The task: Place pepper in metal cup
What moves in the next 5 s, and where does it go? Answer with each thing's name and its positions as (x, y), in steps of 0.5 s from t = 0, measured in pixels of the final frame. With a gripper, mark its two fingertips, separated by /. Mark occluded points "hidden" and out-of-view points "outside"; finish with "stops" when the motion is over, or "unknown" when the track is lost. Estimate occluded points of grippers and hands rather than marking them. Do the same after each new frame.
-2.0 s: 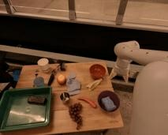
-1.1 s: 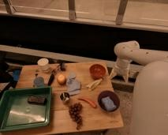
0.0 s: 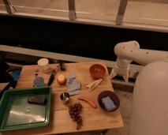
robot's right gripper: (112, 79)/(128, 82) (111, 79)/(128, 82) (96, 82)/(112, 82) (86, 91)/(101, 86) (85, 91)/(100, 87) (78, 94)/(92, 89) (78, 95)/(91, 89) (79, 97)/(93, 92) (80, 100)/(93, 95) (82, 101)/(91, 98) (86, 99)/(87, 99)

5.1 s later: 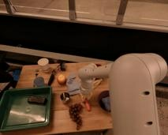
red chili pepper: (87, 103) (88, 92) (83, 84) (75, 78) (73, 78) (68, 80) (65, 83) (64, 88) (64, 91) (64, 93) (64, 95)
robot's right gripper: (86, 99)/(87, 99) (88, 91)/(89, 90) (87, 76)/(88, 76) (76, 75)/(77, 74) (75, 75)/(75, 75) (69, 78)/(69, 78) (66, 81)/(67, 80) (64, 84)/(65, 83) (63, 88)/(68, 87) (63, 91)/(71, 88) (64, 92)/(72, 89)

